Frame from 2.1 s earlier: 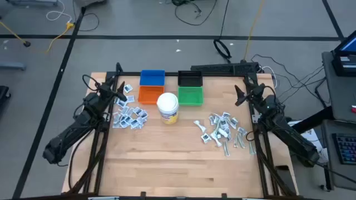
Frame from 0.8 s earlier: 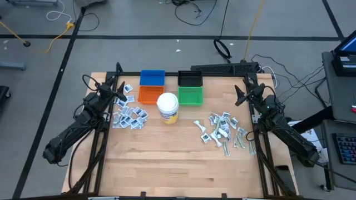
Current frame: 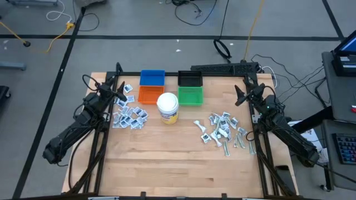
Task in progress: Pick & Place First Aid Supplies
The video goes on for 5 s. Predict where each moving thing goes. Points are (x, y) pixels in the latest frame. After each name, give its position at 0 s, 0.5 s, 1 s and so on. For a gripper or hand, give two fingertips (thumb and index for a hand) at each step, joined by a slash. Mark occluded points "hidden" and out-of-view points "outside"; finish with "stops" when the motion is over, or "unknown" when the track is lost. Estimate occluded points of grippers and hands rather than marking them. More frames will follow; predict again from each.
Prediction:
robot's left gripper: (116, 77)/(125, 81) (116, 77)/(125, 81) (114, 76)/(123, 80) (117, 77)/(125, 80) (131, 86)/(139, 90) (124, 101)/(134, 102) (122, 104)/(133, 104) (124, 112)/(135, 112) (128, 117)/(138, 117) (130, 118)/(140, 117) (132, 119)/(141, 120)

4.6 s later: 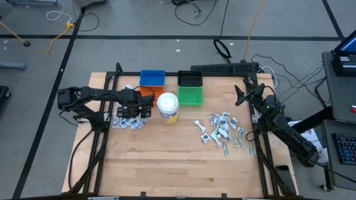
small white wipe packet: (141, 120) (139, 120) (138, 121) (136, 120) (133, 116) (132, 109) (134, 98) (142, 82) (146, 78) (148, 79) (148, 79)
human hand: outside outside outside outside outside outside outside (108, 199)/(94, 197) (119, 199)/(99, 197) (123, 199)/(105, 193) (118, 199)/(102, 197)
robot's left gripper: (131, 118)/(141, 118) (132, 120)/(142, 120) (136, 120)/(138, 120) (136, 120)/(137, 120) (134, 118)/(134, 118) (133, 114)/(133, 114) (135, 96)/(135, 96) (140, 78)/(140, 78) (146, 75)/(146, 75) (148, 77)/(149, 77) (144, 71)/(151, 76)

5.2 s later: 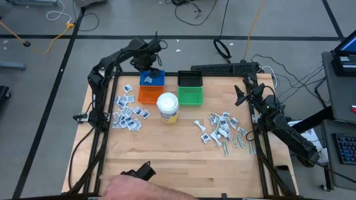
robot's left gripper: (143, 74)/(151, 78) (137, 89)/(145, 93) (129, 103)/(138, 108) (134, 106)/(139, 112) (135, 108)/(139, 115) (137, 109)/(139, 113) (137, 110)/(137, 110) (135, 107)/(135, 108) (136, 109)/(138, 113) (138, 111)/(139, 115) (135, 111)/(135, 112)

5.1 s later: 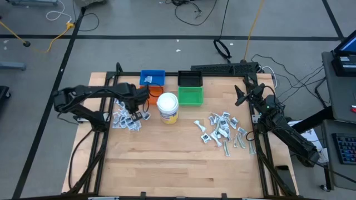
human hand: outside outside (117, 199)/(104, 198) (128, 199)/(109, 196) (130, 199)/(113, 194) (125, 199)/(108, 198) (121, 199)/(108, 198) outside outside outside outside
robot's left gripper: (133, 111)/(133, 111) (136, 102)/(136, 102) (143, 84)/(143, 84) (149, 79)/(149, 79) (151, 80)/(153, 82) (147, 76)/(153, 80) (143, 87)/(150, 90) (136, 104)/(144, 107) (139, 110)/(147, 113) (140, 113)/(148, 116) (143, 117)/(143, 117)

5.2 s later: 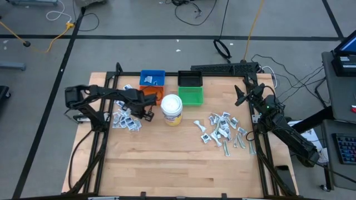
small white wipe packet: (145, 116) hidden hidden (145, 87) (150, 83) (154, 81) (155, 83) (156, 83) hidden (156, 83) (156, 83)
human hand: outside outside outside outside outside (128, 199)/(116, 190) (126, 199)/(112, 193) (125, 199)/(107, 196) outside outside outside
robot's left gripper: (140, 116)/(140, 116) (132, 113)/(132, 113) (136, 101)/(136, 101) (143, 82)/(143, 82) (147, 77)/(147, 77) (149, 79)/(150, 80) (146, 77)/(153, 81) (146, 78)/(153, 82) (136, 97)/(144, 101) (125, 114)/(133, 118) (123, 123)/(131, 126)

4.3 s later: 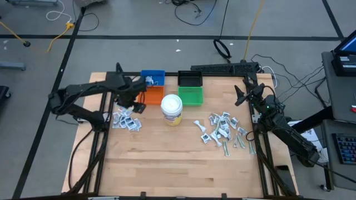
small white wipe packet: (131, 125) (131, 125) (131, 125) (131, 125) (130, 125) (130, 123) (128, 117) (133, 105) (142, 88) (148, 78) (149, 78)
robot's left gripper: (127, 109)/(136, 112) (124, 121)/(132, 124) (125, 124)/(133, 127) (127, 124)/(134, 127) (128, 125)/(131, 126) (125, 125)/(128, 126) (124, 119)/(127, 120) (129, 101)/(132, 102) (140, 81)/(143, 82) (148, 78)/(151, 79) (149, 78)/(152, 79)

